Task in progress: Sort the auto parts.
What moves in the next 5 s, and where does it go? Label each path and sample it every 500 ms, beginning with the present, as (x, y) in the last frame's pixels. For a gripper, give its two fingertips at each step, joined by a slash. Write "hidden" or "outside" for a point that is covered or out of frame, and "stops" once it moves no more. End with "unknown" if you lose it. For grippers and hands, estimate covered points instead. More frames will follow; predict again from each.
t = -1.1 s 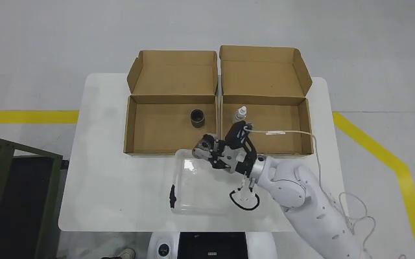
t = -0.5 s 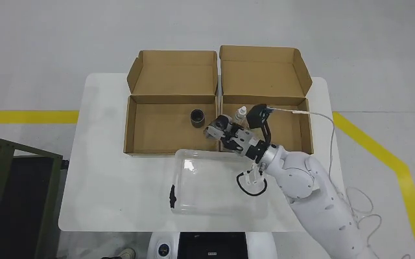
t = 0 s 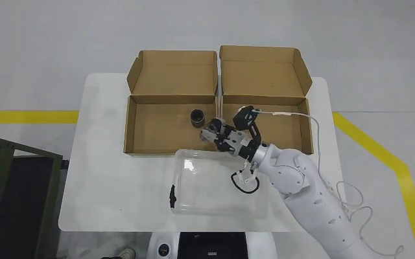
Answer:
silver metal cylindrical part: (211, 131) (204, 132) (200, 134) (198, 135) stops
robot's right gripper: (201, 132)/(209, 124) (195, 135)/(203, 126) (192, 137)/(198, 126) (190, 139)/(195, 128) (189, 140)/(194, 128) (189, 143)/(194, 128) (187, 135)/(195, 118) (204, 136)/(219, 116) (241, 149)/(275, 121) (276, 154)/(318, 134) (282, 156)/(325, 137)

